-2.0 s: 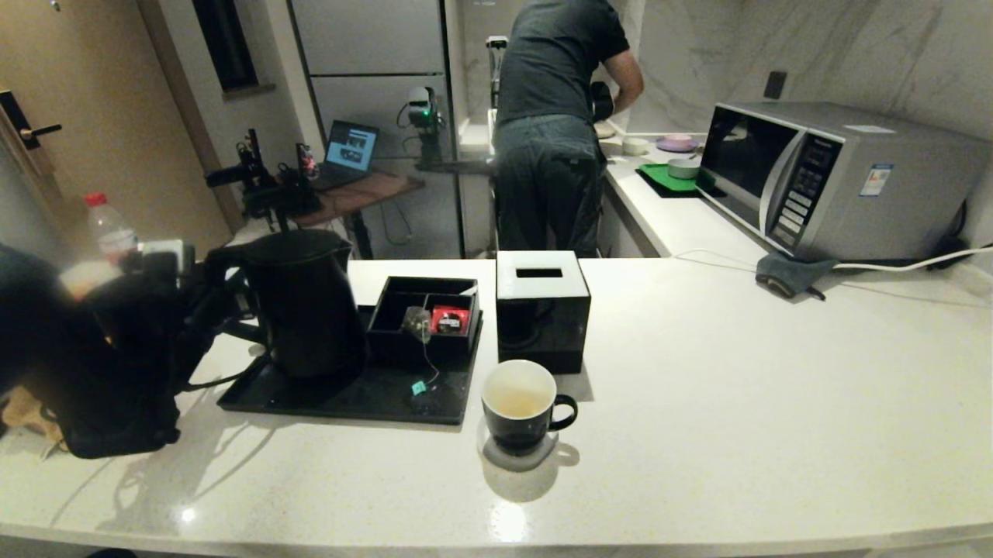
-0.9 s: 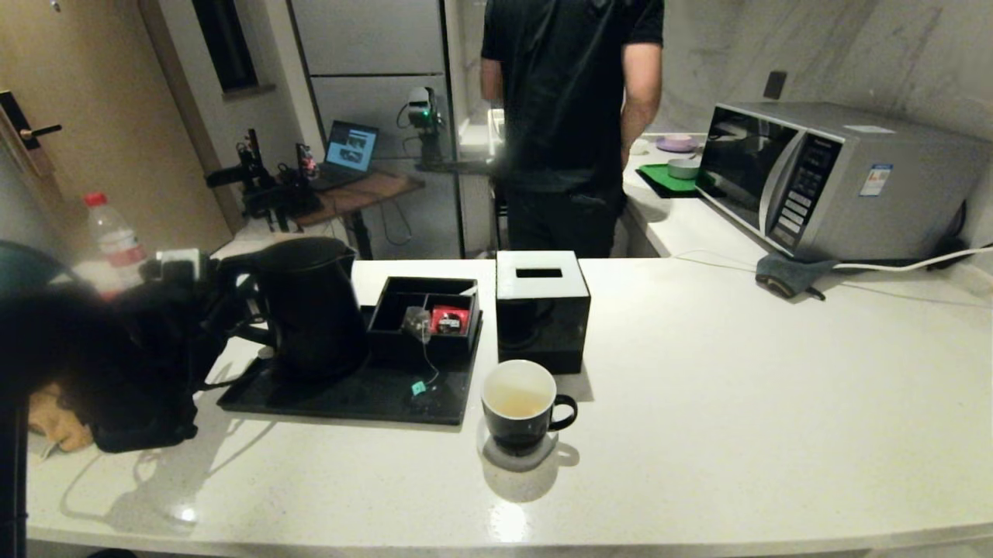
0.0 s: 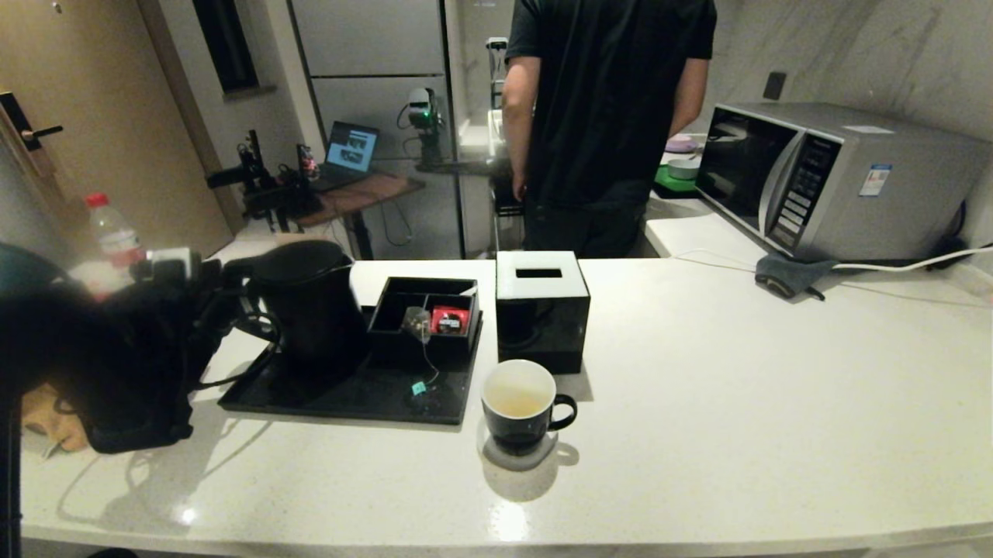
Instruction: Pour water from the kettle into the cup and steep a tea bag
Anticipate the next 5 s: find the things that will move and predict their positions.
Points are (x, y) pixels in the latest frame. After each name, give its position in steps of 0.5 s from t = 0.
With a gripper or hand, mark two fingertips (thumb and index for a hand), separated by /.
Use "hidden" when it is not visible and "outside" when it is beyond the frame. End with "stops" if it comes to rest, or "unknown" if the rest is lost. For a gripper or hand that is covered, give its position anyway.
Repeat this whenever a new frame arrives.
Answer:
robot's left gripper: (204, 274)/(251, 267) (190, 279)/(251, 270) (176, 290)/(243, 279) (169, 290)/(223, 282) (176, 295)/(178, 295) (147, 302)/(149, 301) (226, 313)/(228, 313) (312, 349)/(314, 350) (322, 343)/(344, 353) (328, 304)/(383, 326) (336, 282)/(401, 306)

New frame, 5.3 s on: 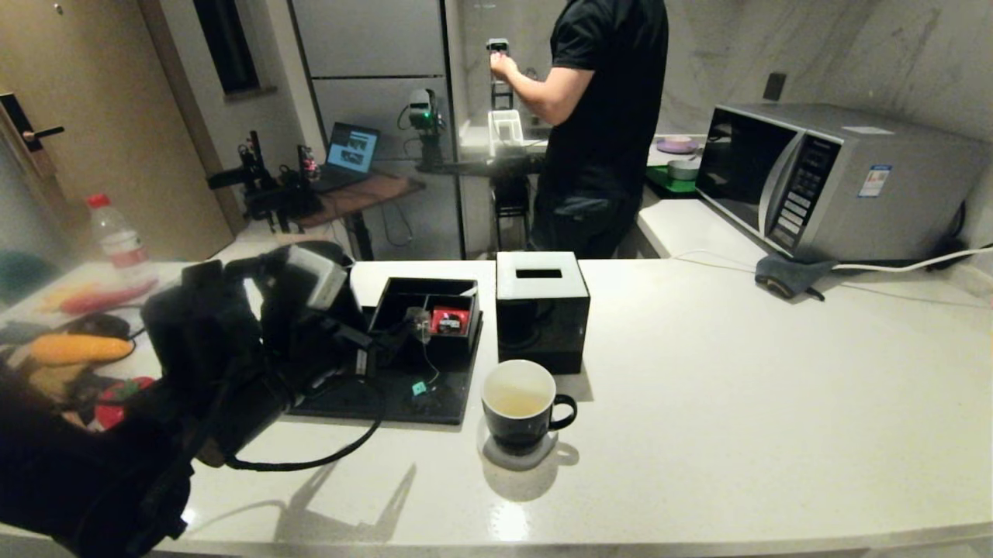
robot's left gripper: (342, 285)/(409, 312) (339, 296)/(409, 327) (337, 306)/(407, 337) (338, 320)/(407, 348) (354, 312)/(420, 335) (367, 309)/(431, 330) (389, 309)/(417, 318) (405, 306)/(407, 306) (396, 304)/(419, 311) (392, 296)/(439, 311) (388, 297)/(443, 311)

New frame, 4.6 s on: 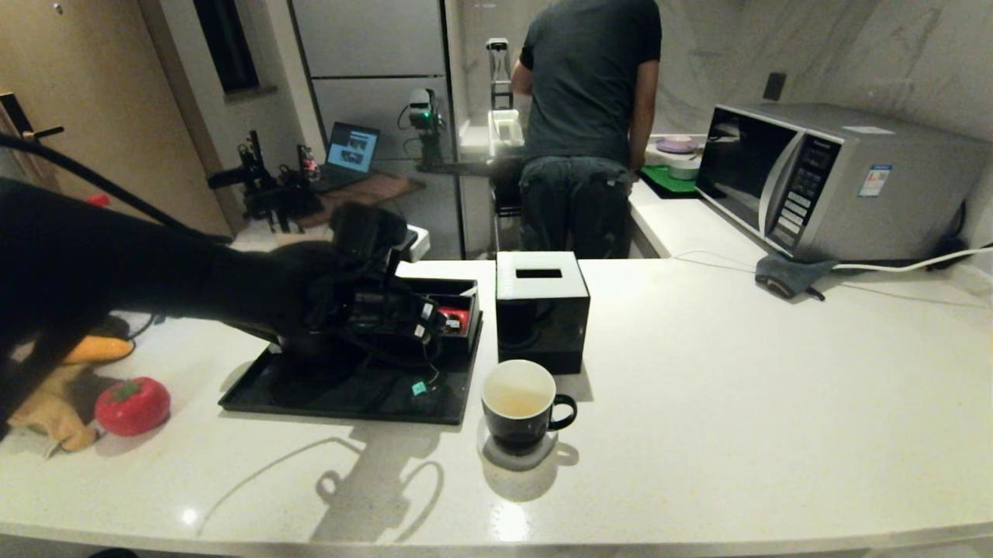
tea bag with green tag: (417, 325) (417, 325) (417, 325) (417, 325) (417, 325) (417, 325) (418, 325) (419, 325) (420, 325) (419, 320) (416, 305)
robot's left gripper: (392, 297)/(441, 313) (388, 296)/(445, 308) (389, 300)/(447, 312) (391, 300)/(449, 313) (390, 295)/(449, 307) (389, 296)/(447, 308) (390, 299)/(447, 311) (404, 303)/(430, 308) (415, 306)/(417, 306) (414, 300)/(415, 300) (407, 282)/(408, 282)

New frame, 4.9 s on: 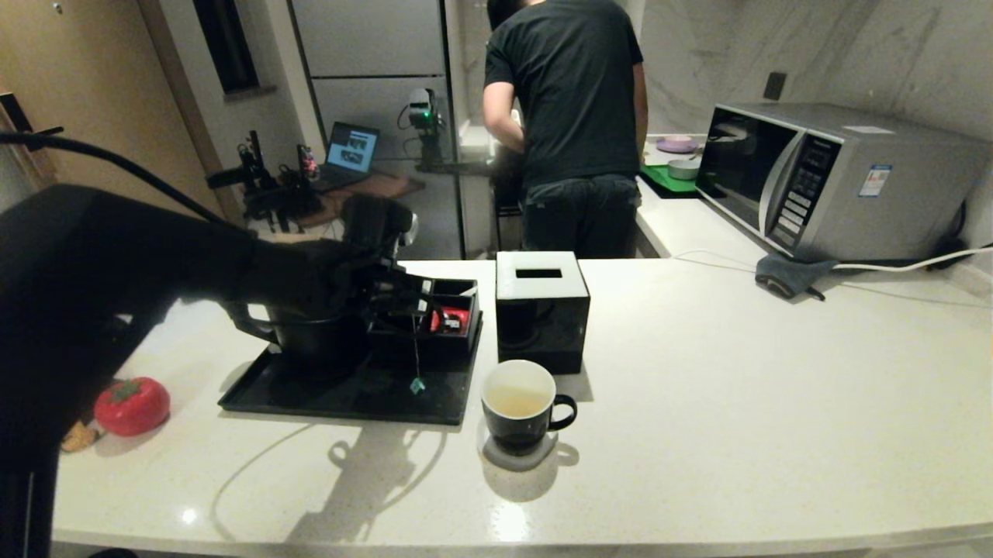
tea bag with green tag: (416, 307) (415, 292) (394, 294) (365, 306) (335, 322) (322, 335) (316, 341) (321, 341) (329, 336) (333, 333) (334, 327)
hand on the left: outside (509, 205)/(506, 214) (501, 210)/(498, 220) (490, 219)/(485, 229) (450, 231)/(445, 243) (331, 228)/(326, 239) outside outside outside outside outside
robot's left gripper: (406, 285)/(408, 285) (405, 265)/(407, 265) (383, 267)/(385, 267) (346, 282)/(348, 282) (324, 289)/(326, 289) (309, 300)/(311, 300) (309, 301)/(311, 301) (315, 301)/(318, 301) (322, 297)/(325, 298) stops
robot's right gripper: outside outside outside outside outside outside outside outside outside (810, 325)/(811, 324) (604, 308)/(605, 306)

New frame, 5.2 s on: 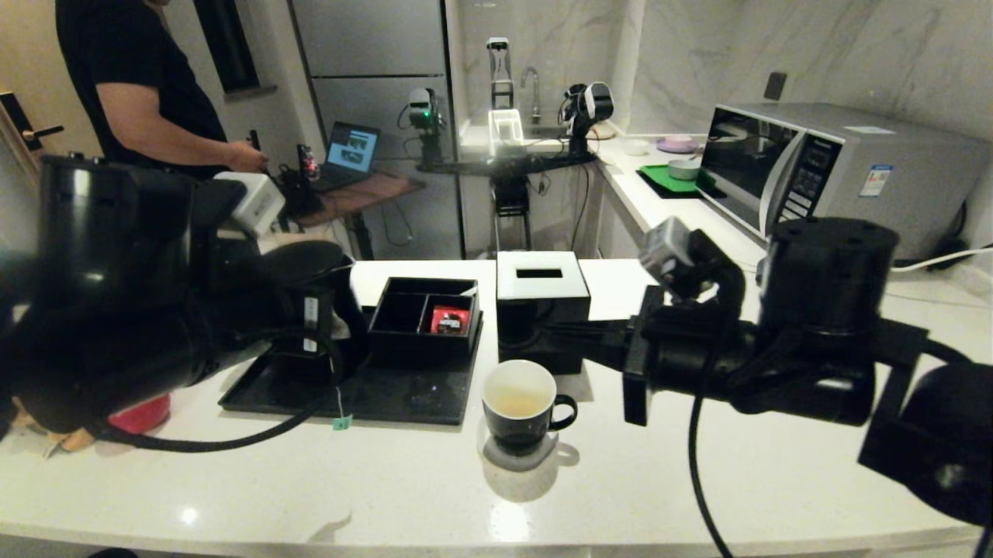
tea bag with green tag: (334, 324) (334, 320) (335, 318) (340, 315) (344, 301) (344, 295) (344, 274) (349, 268) stops
hand on the right: (258, 152)/(267, 160) (311, 150)/(322, 154) (315, 157)/(325, 163) (317, 154)/(326, 162) (318, 153)/(326, 161) (318, 153)/(326, 161) (316, 157)/(326, 166) (316, 156)/(325, 165) (312, 146)/(320, 152) (318, 107)/(326, 106) (324, 104)/(333, 99)
robot's left gripper: (326, 288)/(328, 288) (326, 282)/(329, 282) (326, 279)/(329, 280) (330, 279)/(333, 279) (337, 263)/(339, 263) (337, 256)/(339, 256) (336, 236)/(338, 236) (343, 229)/(345, 229) stops
robot's right gripper: (545, 315)/(546, 313) (443, 345)/(444, 343) (388, 386)/(406, 356) (347, 382)/(393, 321) (319, 405)/(374, 331) (297, 404)/(359, 328) (285, 418)/(351, 341) (282, 414)/(349, 337) stops

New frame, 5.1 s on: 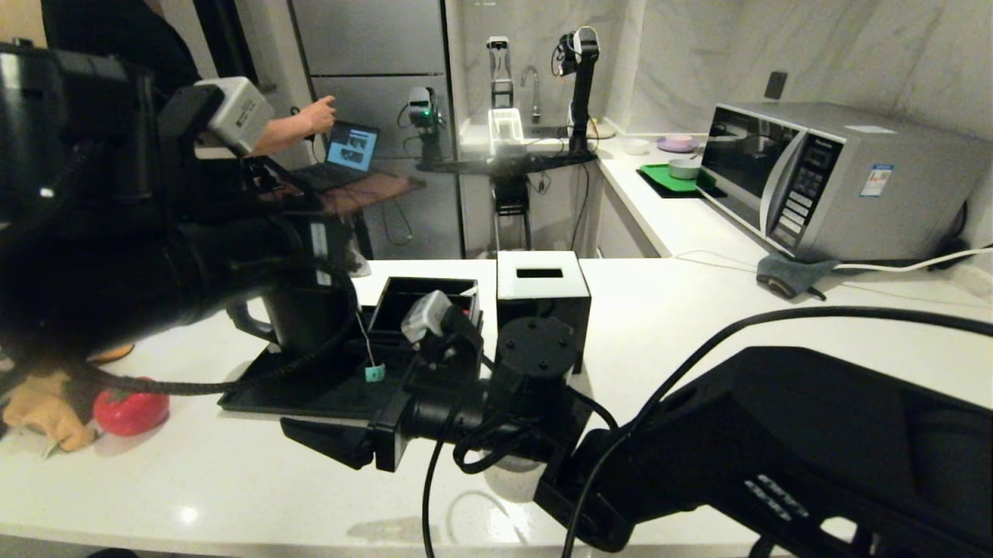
tea bag with green tag: (352, 262) (352, 259) (352, 256) (352, 254) (352, 254) (352, 254) (363, 261) (376, 271) (376, 271) (373, 275) (372, 261)
hand on the right: (324, 104)/(334, 98) (329, 105)/(338, 98) (334, 106)/(342, 99) (340, 108)/(348, 100) (349, 112)/(358, 104) (358, 116)/(369, 108) (365, 119)/(376, 113) (362, 112)/(373, 104) (364, 106)/(374, 100) (365, 89)/(376, 99) (368, 86)/(382, 99)
robot's left gripper: (345, 222)/(347, 222) (344, 216)/(346, 216) (344, 215)/(346, 215) (344, 216)/(346, 216) (344, 216)/(346, 216) (344, 217)/(346, 217) (354, 217)/(356, 217) (373, 228)/(375, 228) stops
robot's right gripper: (277, 408)/(346, 331) (278, 409)/(346, 333) (278, 415)/(346, 336) (278, 429)/(342, 344) (278, 437)/(339, 348) (275, 407)/(337, 322) (272, 404)/(335, 319) (271, 404)/(335, 318) (270, 401)/(335, 315) (268, 399)/(333, 312) (287, 382)/(323, 333)

